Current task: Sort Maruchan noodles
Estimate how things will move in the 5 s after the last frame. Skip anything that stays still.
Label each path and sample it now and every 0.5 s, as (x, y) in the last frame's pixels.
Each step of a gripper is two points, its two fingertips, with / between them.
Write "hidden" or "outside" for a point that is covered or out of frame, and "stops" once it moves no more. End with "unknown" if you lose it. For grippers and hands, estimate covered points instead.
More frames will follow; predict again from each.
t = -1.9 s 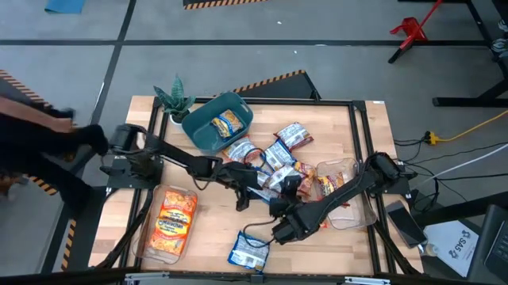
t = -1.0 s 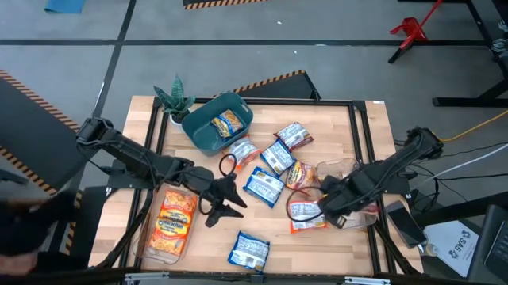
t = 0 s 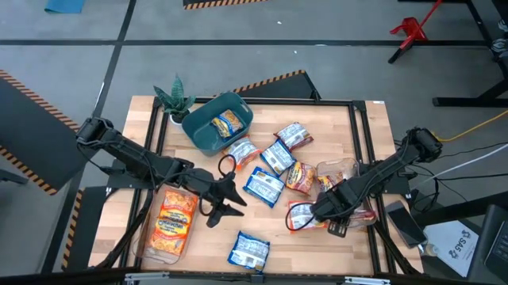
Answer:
orange noodle packet: (307, 216) (307, 216) (307, 216) (307, 214) (306, 214) (305, 213) (305, 213) (304, 208) (301, 202) (298, 201) (292, 204)
blue noodle packet: (264, 187) (264, 187) (264, 187) (263, 186) (262, 185) (260, 183) (258, 183) (256, 183) (253, 183) (250, 184) (245, 188)
robot's left gripper: (247, 206)/(244, 215) (266, 206)/(263, 216) (289, 211)/(288, 220) (294, 206)/(292, 214) (288, 205)/(288, 213) (286, 203)/(285, 211) (284, 202)/(284, 209) (282, 200)/(282, 208) (281, 201)/(281, 208) (280, 202)/(280, 209) (268, 194)/(268, 203)
robot's right gripper: (342, 221)/(344, 214) (320, 219)/(324, 204) (306, 227)/(308, 214) (306, 229)/(306, 216) (304, 230)/(302, 219) (299, 226)/(298, 215) (302, 233)/(301, 222) (308, 229)/(307, 218) (302, 213)/(302, 204) (298, 209)/(298, 209) (292, 205)/(292, 205)

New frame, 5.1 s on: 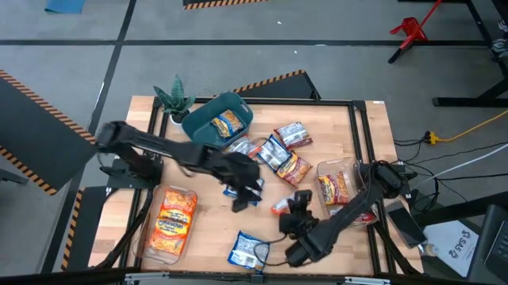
orange noodle packet: (291, 205) (287, 207) (288, 216) (287, 213) (284, 213) (283, 211) (287, 199) (287, 199) (286, 196) (278, 195) (251, 198)
blue noodle packet: (244, 188) (245, 187) (245, 187) (242, 188) (238, 192) (236, 195) (239, 196) (239, 196) (239, 195) (236, 199) (235, 201)
robot's left gripper: (262, 192)/(261, 201) (233, 188)/(231, 199) (280, 206)/(279, 213) (276, 203)/(277, 208) (272, 203)/(273, 207) (270, 199)/(271, 203) (270, 189)/(272, 193) (270, 190)/(272, 193) (269, 191)/(271, 194) (266, 197)/(268, 200) (256, 190)/(257, 193)
robot's right gripper: (288, 199)/(288, 199) (278, 206)/(278, 206) (302, 227)/(306, 218) (302, 225)/(307, 216) (291, 234)/(291, 223) (293, 234)/(292, 221) (290, 226)/(289, 214) (283, 219)/(283, 207) (283, 207)/(283, 197) (279, 204)/(279, 204) (269, 204)/(269, 204)

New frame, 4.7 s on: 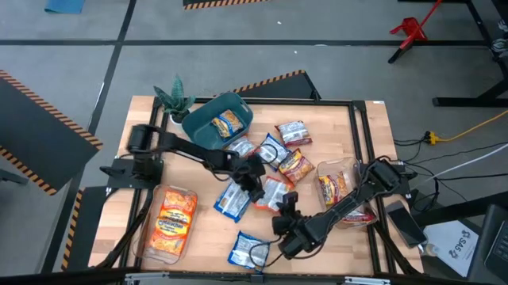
orange noodle packet: (273, 195) (237, 200) (200, 205) (176, 212) (169, 224) (174, 218) (178, 206) stops
robot's left gripper: (262, 196)/(264, 198) (241, 189)/(240, 193) (194, 176)/(190, 181) (189, 175)/(184, 180) (188, 176)/(183, 182) (188, 177)/(184, 183) (193, 179)/(190, 185) (193, 172)/(194, 177) (190, 187)/(190, 187) (175, 195)/(175, 195) (181, 210)/(181, 210)
robot's right gripper: (277, 204)/(277, 204) (255, 206)/(255, 206) (207, 208)/(207, 208) (185, 214)/(185, 214) (179, 228)/(179, 228) (181, 219)/(181, 217) (179, 203)/(180, 193) (240, 225)/(239, 216) (268, 228)/(269, 222) (274, 230)/(275, 227) (274, 229)/(274, 226)

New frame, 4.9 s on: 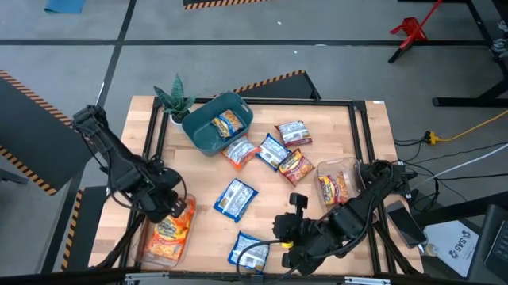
orange noodle packet: (241, 152) (241, 152) (241, 152) (240, 152) (240, 152) (241, 151) (240, 159) (236, 168) (233, 182) (233, 204) (235, 214)
blue noodle packet: (236, 199) (236, 199) (236, 199) (236, 199) (232, 199) (228, 199) stops
robot's left gripper: (178, 200)/(178, 200) (173, 215)/(173, 215) (184, 208)/(184, 208) (195, 206)/(195, 206) (195, 204)/(195, 204) (195, 203)/(195, 203) (197, 200)/(197, 200) (200, 189)/(201, 197) (216, 190)/(217, 202) (228, 199)/(226, 213) (231, 195)/(226, 213)
robot's right gripper: (274, 228)/(274, 226) (274, 229)/(274, 226) (262, 205)/(264, 199) (231, 180)/(232, 165) (234, 171)/(234, 158) (238, 162)/(239, 152) (236, 165)/(236, 165) (238, 166)/(238, 166) (242, 188)/(242, 188) (241, 204)/(241, 204) (243, 213)/(243, 213)

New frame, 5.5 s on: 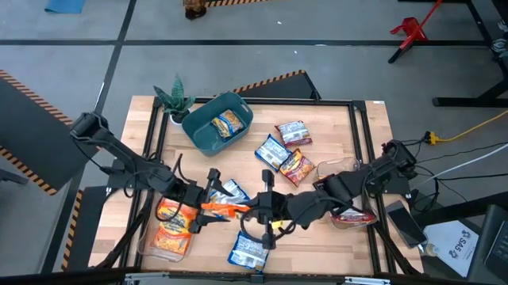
orange noodle packet: (225, 209) (223, 210) (226, 205) (210, 217) (165, 228) (156, 234) (158, 235) (161, 234) stops
robot's left gripper: (237, 200)/(230, 221) (238, 197)/(235, 212) (236, 201)/(234, 209) (208, 227)/(207, 231) (151, 231)/(151, 235) (145, 234)/(144, 238) (154, 235)/(152, 239) (151, 234)/(149, 241) (165, 230)/(164, 235) (226, 193)/(224, 201) (229, 177)/(230, 184)
robot's right gripper: (235, 211)/(235, 211) (233, 213)/(233, 213) (240, 221)/(239, 211) (268, 204)/(267, 189) (265, 211)/(265, 197) (264, 206)/(264, 192) (265, 205)/(266, 191) (267, 202)/(268, 188) (266, 196)/(268, 184) (255, 200)/(255, 190) (263, 207)/(263, 196)

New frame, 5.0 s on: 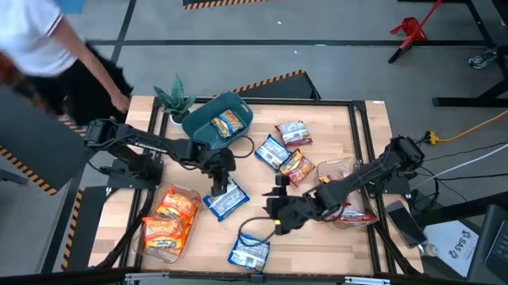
blue noodle packet: (225, 199) (225, 199) (225, 200) (224, 199) (223, 197) (225, 197) (226, 196) (219, 169) (212, 135) (212, 120) (207, 122)
robot's left gripper: (229, 177)/(230, 184) (226, 181)/(227, 187) (228, 182)/(230, 188) (229, 181)/(230, 187) (231, 183)/(233, 189) (233, 183)/(235, 189) (236, 173)/(237, 179) (223, 141)/(222, 147) (199, 128)/(196, 135) stops
robot's right gripper: (263, 207)/(263, 196) (259, 205)/(259, 195) (242, 214)/(239, 205) (241, 215)/(235, 205) (237, 205)/(232, 195) (233, 200)/(231, 196) (234, 199)/(234, 199) (230, 185)/(230, 185) (219, 129)/(219, 129) (217, 125)/(217, 125) (212, 126)/(212, 126)

